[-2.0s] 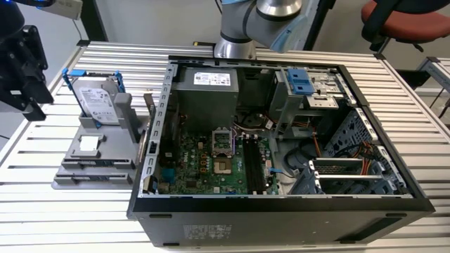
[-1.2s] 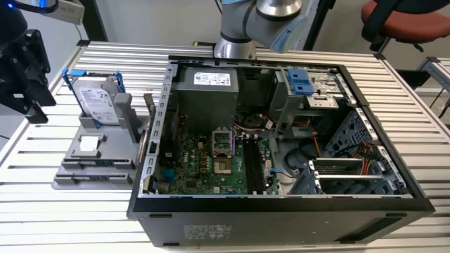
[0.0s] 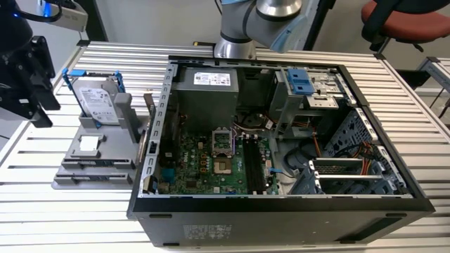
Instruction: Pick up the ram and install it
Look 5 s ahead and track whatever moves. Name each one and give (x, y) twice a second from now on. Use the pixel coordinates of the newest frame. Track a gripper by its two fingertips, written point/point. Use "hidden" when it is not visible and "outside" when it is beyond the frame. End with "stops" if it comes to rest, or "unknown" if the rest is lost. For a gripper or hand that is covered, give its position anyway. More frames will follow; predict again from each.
gripper: (54, 91)/(33, 133) (55, 93)/(34, 135) (57, 95)/(36, 137) (58, 97)/(37, 139) (60, 99)/(39, 141) (61, 101)/(41, 143) (63, 104)/(43, 145) (64, 105)/(44, 147) (65, 107)/(45, 149) (67, 109)/(47, 150) (68, 111)/(49, 152)

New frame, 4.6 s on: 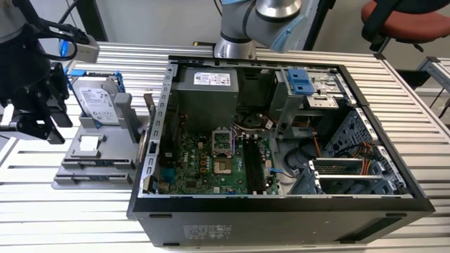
gripper: (67, 110)/(47, 151) (69, 112)/(49, 153) (70, 114)/(51, 155) (72, 116)/(53, 157) (73, 118)/(55, 159) (74, 120)/(56, 161) (76, 122)/(58, 163) (77, 124)/(59, 164) (78, 126)/(61, 166) (79, 128)/(62, 168) (80, 130)/(64, 169)

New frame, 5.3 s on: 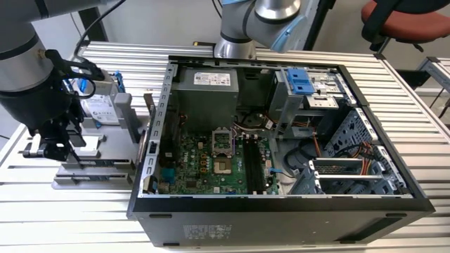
gripper: (81, 131)/(64, 170) (81, 132)/(65, 172) (82, 134)/(67, 173) (83, 135)/(68, 175) (84, 137)/(69, 176) (85, 139)/(70, 178) (86, 141)/(71, 180) (87, 143)/(72, 183) (88, 146)/(73, 185) (89, 148)/(74, 187) (90, 150)/(75, 189)

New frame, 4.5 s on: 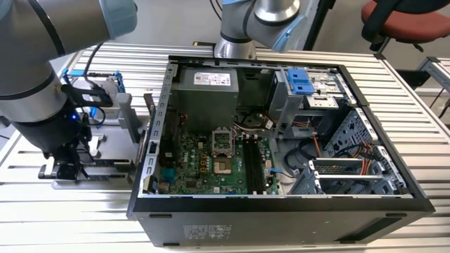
gripper: (89, 148)/(74, 187) (90, 150)/(75, 189) (92, 152)/(77, 191) (94, 153)/(79, 192) (95, 154)/(81, 193) (92, 178)/(92, 178) stops

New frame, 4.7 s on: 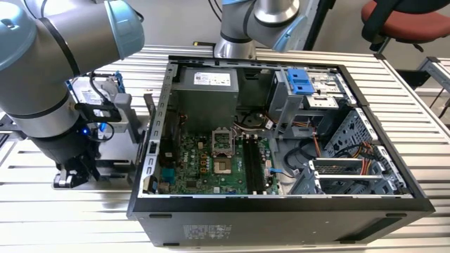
RAM stick: (92, 179) (91, 177) (89, 174) (87, 172) (86, 169) (83, 166) (80, 163) (77, 161) (75, 158) (73, 154) (71, 151)
gripper: (92, 178)/(92, 178) (91, 177)/(91, 177) (89, 175)/(89, 175) (87, 172)/(87, 172) (85, 169)/(85, 169) (83, 166)/(83, 166) (81, 163)/(81, 163) (79, 160)/(79, 160) (77, 157)/(77, 157) (75, 154)/(75, 154) (72, 151)/(72, 151)

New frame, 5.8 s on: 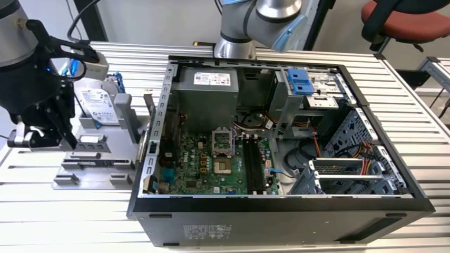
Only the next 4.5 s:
RAM stick: (69, 147) (65, 141) (63, 137) (58, 131) (54, 127) (51, 122) (50, 121) (50, 120) (52, 120) (58, 120)
gripper: (68, 144)/(68, 144) (65, 140)/(65, 140) (61, 135)/(61, 135) (58, 130)/(58, 130) (55, 126)/(55, 126) (51, 121)/(51, 121) (50, 119)/(50, 119) (50, 118)/(50, 118) (53, 118)/(53, 118) (60, 119)/(60, 119)

